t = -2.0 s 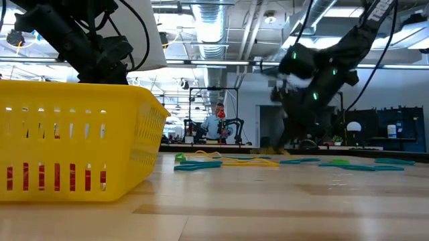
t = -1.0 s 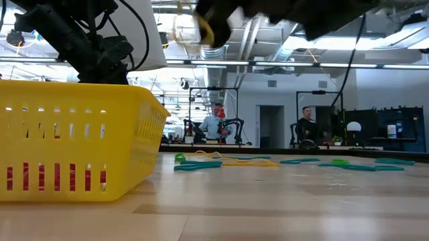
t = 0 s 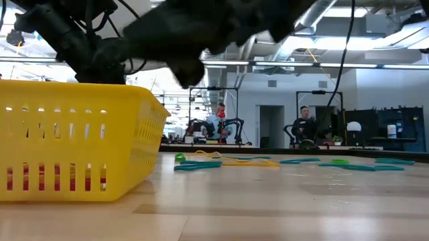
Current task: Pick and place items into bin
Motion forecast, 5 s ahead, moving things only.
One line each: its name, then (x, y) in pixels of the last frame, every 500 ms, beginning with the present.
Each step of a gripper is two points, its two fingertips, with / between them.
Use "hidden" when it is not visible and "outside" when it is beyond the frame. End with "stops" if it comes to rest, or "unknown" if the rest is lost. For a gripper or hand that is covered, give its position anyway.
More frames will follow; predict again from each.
robot's left gripper: (130, 110)/(134, 108) (118, 149)/(124, 148) (127, 157)/(134, 155) (131, 156)/(138, 154) (124, 156)/(132, 154) (138, 144)/(143, 143) (124, 130)/(129, 131) (122, 127)/(127, 128) stops
robot's right gripper: (133, 31)/(130, 42) (221, 5)/(219, 11) (231, 26)/(230, 31) (229, 27)/(229, 31) (229, 26)/(229, 31) (225, 89)/(225, 92) (254, 132)/(252, 133) (259, 148)/(258, 149) (264, 160)/(264, 160) (261, 151)/(261, 151) (261, 156)/(261, 156)

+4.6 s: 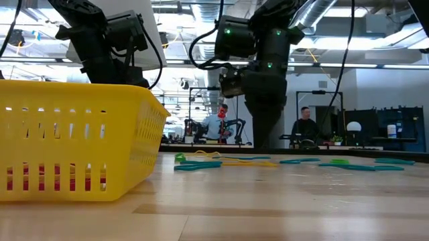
yellow cable: (248, 163) (248, 163) (248, 163) (238, 137) (159, 74) (99, 72) (84, 126) (75, 174) stops
robot's left gripper: (125, 127)/(130, 127) (125, 127)/(130, 127) (126, 127)/(131, 127) (127, 127)/(132, 127) (132, 125)/(136, 124) stops
robot's right gripper: (260, 147)/(260, 147) (260, 156)/(260, 156) (260, 166)/(261, 165) (246, 155)/(246, 155) outside (107, 43)/(107, 43) (102, 55)/(102, 59) (179, 37)/(177, 44) (223, 62)/(224, 65) (209, 134)/(210, 136) (213, 144)/(215, 144)

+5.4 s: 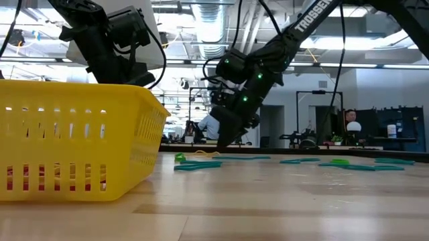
yellow cable: (203, 154) (202, 154) (201, 154) (182, 125) (158, 88) (140, 60) (142, 68) (127, 31) (95, 99) (70, 170) (70, 170)
green cable: (180, 157) (180, 157) (180, 157) (185, 158) (190, 158) (194, 158) stops
robot's left gripper: (134, 124)/(139, 124) (134, 124)/(139, 124) (135, 124)/(140, 124) (135, 124)/(140, 124) (135, 124)/(140, 124) (135, 124)/(140, 123) (135, 124)/(140, 123) (135, 124)/(140, 123) (135, 124)/(140, 123) (131, 126)/(136, 126) (119, 154)/(125, 156)
robot's right gripper: (219, 149)/(221, 149) (215, 149)/(217, 149) (218, 162)/(221, 162) (213, 160)/(213, 160) (193, 76)/(193, 76) outside (140, 1)/(140, 1) outside (110, 39)/(110, 43) (156, 25)/(153, 34) (228, 36)/(227, 42)

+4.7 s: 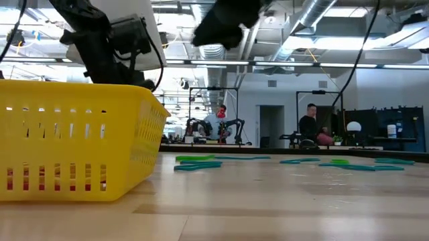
yellow cable: hidden hidden hidden hidden hidden hidden hidden (116, 35) (95, 43) (102, 32) (114, 31)
robot's left gripper: (129, 132)/(134, 131) (123, 156)/(130, 158) (130, 153)/(138, 153) (141, 153)/(149, 152) (143, 163)/(151, 162) (140, 164)/(140, 164) (157, 115)/(157, 115) (144, 15)/(144, 15) (118, 37)/(118, 37) outside outside
robot's right gripper: (198, 34)/(196, 41) (234, 30)/(234, 35) (231, 43)/(232, 47) (228, 47)/(229, 52) (228, 47)/(228, 51) (228, 47)/(228, 51) (231, 49)/(231, 53) (238, 54)/(237, 58) (241, 62)/(241, 66) stops

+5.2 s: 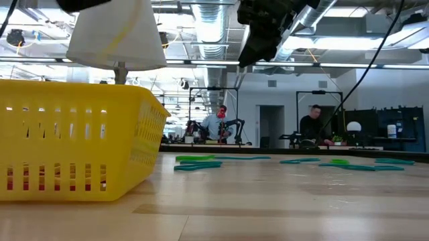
yellow cable: (119, 32) (92, 46) hidden hidden hidden hidden hidden hidden hidden hidden hidden
teal cable: (394, 161) (394, 161) (394, 161) (394, 161) (394, 161) (394, 161) (394, 161) (394, 161) (392, 162) (340, 115) (249, 60)
green cable: (340, 162) (340, 162) (340, 162) (340, 162) (340, 162) (340, 162) (340, 162) (340, 162) (340, 162) (331, 160) (318, 160)
robot's left gripper: outside (104, 40)/(103, 37) (135, 46)/(135, 37) (148, 49)/(150, 45) (180, 65)/(181, 62) (187, 74)/(188, 71) (183, 76)/(185, 73) (181, 73)/(182, 70) (181, 73)/(182, 69) (181, 73)/(182, 69) (182, 77)/(184, 75)
robot's right gripper: (241, 62)/(241, 66) (241, 62)/(241, 66) (258, 59)/(257, 63) (305, 54)/(303, 59) (340, 87)/(338, 92) (396, 131)/(395, 131) (403, 155)/(403, 152) (412, 166)/(412, 164) (397, 166)/(398, 165) (338, 139)/(338, 139) (249, 42)/(249, 42)

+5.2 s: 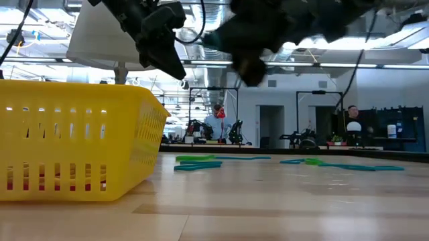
yellow cable: (72, 177) (76, 177) (80, 177) stops
yellow cable: (75, 174) (79, 174) (83, 175) stops
yellow cable: (70, 170) (73, 170) (77, 170) stops
teal cable: (198, 165) (198, 165) (198, 165) (198, 165) (198, 165) (198, 165) (199, 165) (202, 164) (195, 154) (162, 135) (129, 115)
robot's left gripper: (182, 78)/(184, 76) (180, 80)/(182, 78) (179, 81)/(180, 79) (177, 82)/(179, 80) (180, 74)/(179, 71) (211, 133)/(209, 133) (222, 140)/(219, 140) (220, 166)/(219, 168) (207, 117)/(207, 117) outside (123, 108)/(123, 108)
robot's right gripper: (208, 41)/(208, 41) (131, 70)/(131, 70) (154, 85)/(154, 94) (231, 25)/(228, 32) (276, 51)/(276, 55) (293, 96)/(294, 100) (284, 87)/(284, 91) stops

